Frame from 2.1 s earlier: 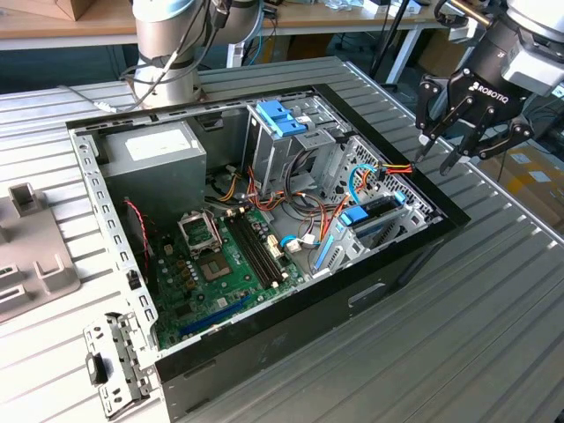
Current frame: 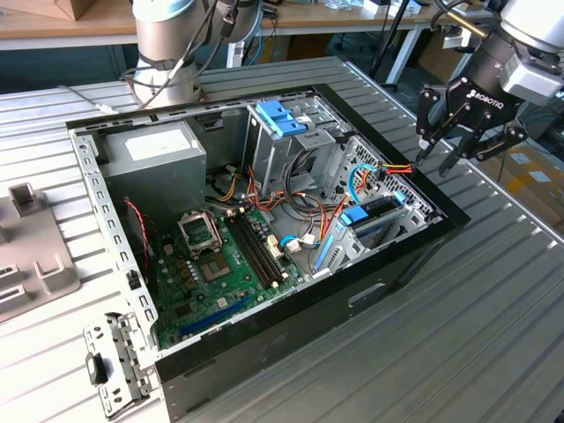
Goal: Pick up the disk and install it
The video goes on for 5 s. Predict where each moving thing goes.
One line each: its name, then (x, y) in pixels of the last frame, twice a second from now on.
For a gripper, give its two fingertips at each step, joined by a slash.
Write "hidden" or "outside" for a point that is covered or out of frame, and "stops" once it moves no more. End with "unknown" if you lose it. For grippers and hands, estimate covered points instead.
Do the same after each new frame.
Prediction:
gripper: (420, 160)/(441, 169) (418, 159)/(439, 168) (415, 159)/(436, 168) (412, 161)/(433, 170) (410, 163)/(431, 171) (408, 165)/(429, 173) (406, 167)/(426, 175) stops

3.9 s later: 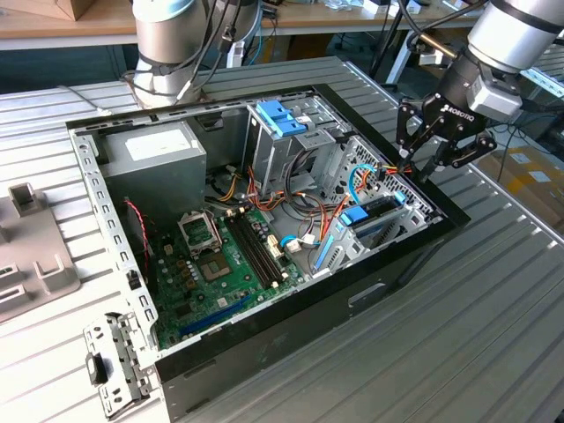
gripper: (402, 168)/(422, 176) (403, 168)/(423, 176) (403, 168)/(423, 176) (407, 171)/(418, 174) (409, 171)/(416, 174) (409, 171)/(416, 174) (409, 171)/(416, 174) (409, 171)/(416, 173) (409, 167)/(416, 170) (407, 166)/(414, 168) (402, 169)/(409, 171)

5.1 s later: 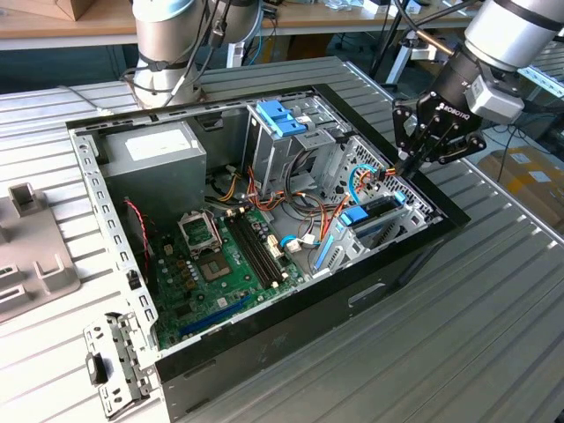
black power connector with coloured wires: (400, 171) (400, 172) (399, 172) (399, 173) (398, 174) (395, 175) (391, 177) (388, 179) (385, 181) (382, 182) (378, 184)
gripper: (402, 170)/(408, 172) (400, 173)/(406, 175) (397, 172)/(409, 176) (400, 173)/(406, 175) (400, 173)/(406, 175) (400, 173)/(406, 175) (396, 175)/(402, 177) (390, 178)/(396, 180) (387, 179)/(392, 181) (383, 180)/(389, 183) (380, 182)/(386, 184)

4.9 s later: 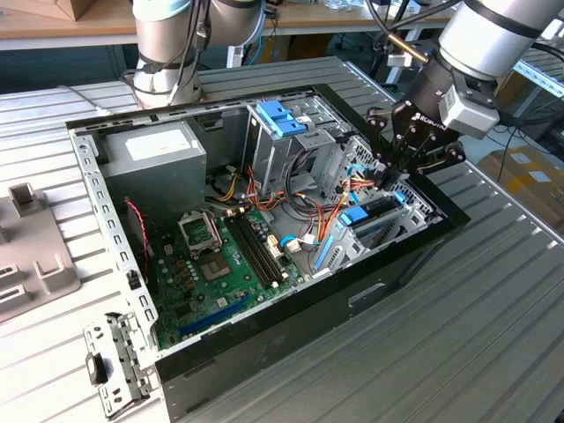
black power connector with coloured wires: (379, 183) (376, 184) (372, 186) (369, 186) (367, 187) (364, 188) (362, 188) stops
gripper: (381, 182)/(387, 184) (377, 183)/(384, 185) (374, 184)/(380, 187) (370, 186)/(376, 188) (367, 187)/(373, 189) stops

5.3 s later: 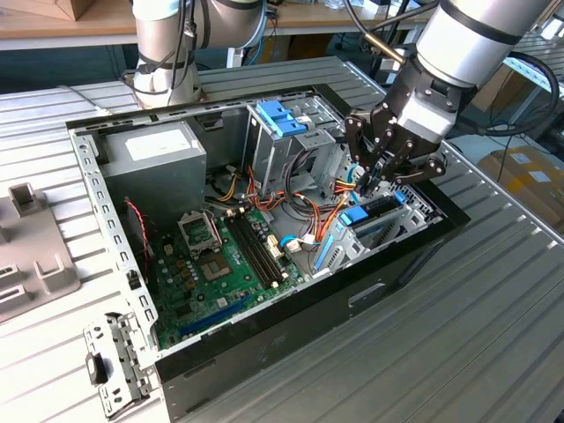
black power connector with coloured wires: (359, 188) (356, 189) (353, 190) (350, 191) (348, 193) (345, 194) (341, 194) (338, 195) stops
gripper: (363, 187)/(369, 190) (363, 187)/(369, 190) (363, 187)/(369, 190) (360, 188)/(366, 192) (352, 192)/(358, 195) (343, 196)/(349, 199) stops

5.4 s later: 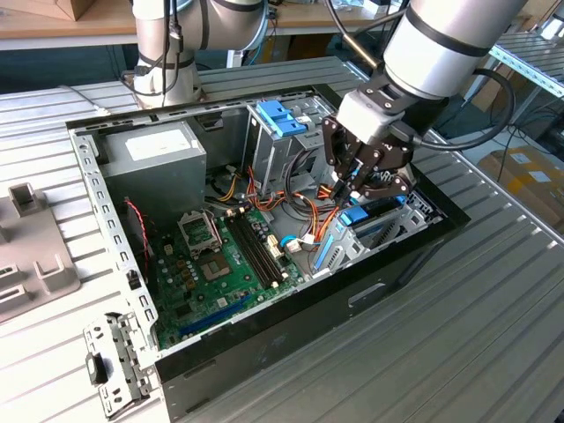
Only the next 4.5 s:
black power connector with coloured wires: (335, 195) (335, 194) (335, 194) (336, 194) (341, 192) (345, 191) (347, 190) (351, 190) (354, 189) (356, 189)
gripper: (340, 196)/(345, 201) (340, 196)/(345, 201) (340, 196)/(345, 200) (342, 195)/(346, 200) (346, 193)/(350, 198) (351, 191)/(355, 196) (353, 191)/(357, 196) (357, 191)/(361, 195) (360, 190)/(364, 194) (362, 190)/(366, 194)

